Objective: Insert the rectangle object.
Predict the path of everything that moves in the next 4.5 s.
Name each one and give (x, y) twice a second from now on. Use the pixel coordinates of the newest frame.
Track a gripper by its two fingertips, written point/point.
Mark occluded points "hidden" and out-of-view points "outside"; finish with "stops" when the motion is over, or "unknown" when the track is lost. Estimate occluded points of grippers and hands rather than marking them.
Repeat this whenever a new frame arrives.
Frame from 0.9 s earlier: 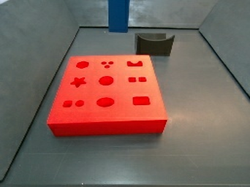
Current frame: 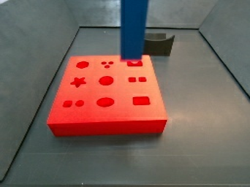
blue rectangular peg: (134, 16) (154, 12) (161, 19) (161, 31) (156, 47) (150, 63) (150, 71) (149, 79) stops
gripper: outside outside outside (174, 22)/(147, 22) (173, 48)/(149, 48) (157, 63)/(136, 62) (158, 67)/(137, 66) (157, 79)/(138, 78) stops

